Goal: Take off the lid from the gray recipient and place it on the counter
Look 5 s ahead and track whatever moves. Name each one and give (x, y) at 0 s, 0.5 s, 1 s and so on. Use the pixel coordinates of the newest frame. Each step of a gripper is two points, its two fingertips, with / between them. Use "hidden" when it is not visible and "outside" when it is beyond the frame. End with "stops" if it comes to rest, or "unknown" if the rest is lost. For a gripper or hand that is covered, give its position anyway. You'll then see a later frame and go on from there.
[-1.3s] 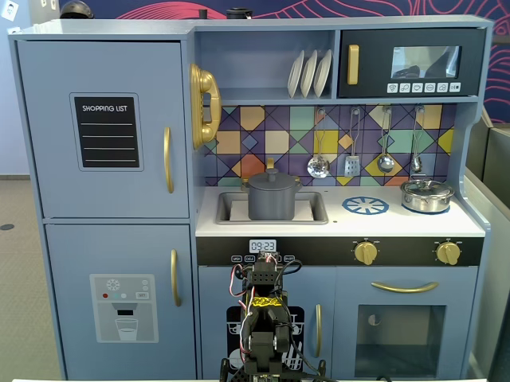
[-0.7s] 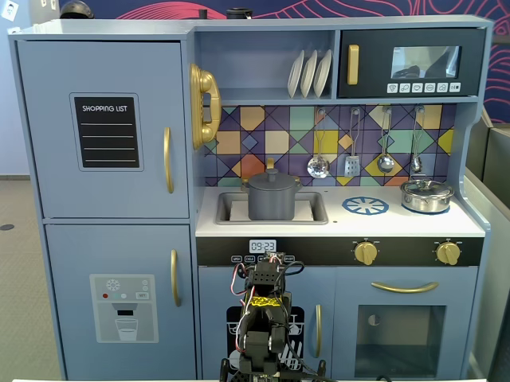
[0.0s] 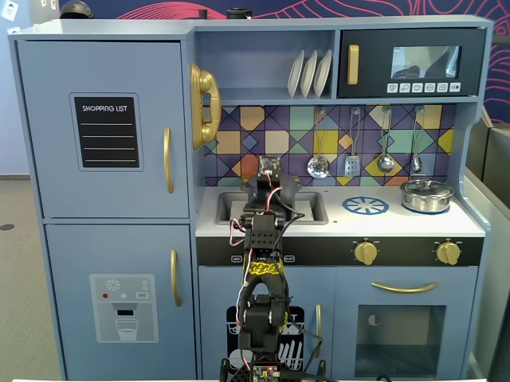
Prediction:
gray pot lid: (272, 180) (272, 180) (272, 180) (272, 180) (272, 180) (274, 172) (325, 176) (344, 190) (352, 207) (357, 216) (357, 216)
black robot gripper: (264, 183)/(275, 183) (262, 179)/(277, 179) (259, 174)/(279, 174) (262, 173)/(280, 173) (267, 173)/(278, 173) (270, 165)/(279, 165) (319, 165)/(328, 168) (339, 179)/(347, 183) (348, 197)/(356, 200) (341, 211)/(350, 214) (310, 223)/(320, 224)

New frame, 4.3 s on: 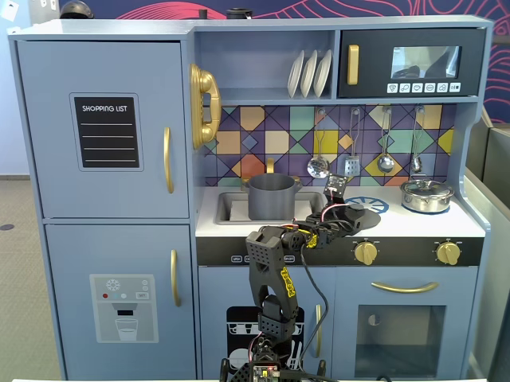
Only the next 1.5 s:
black robot gripper: (353, 207)/(362, 210) (322, 218)/(332, 220) (292, 229)/(302, 230) (261, 240)/(272, 240)

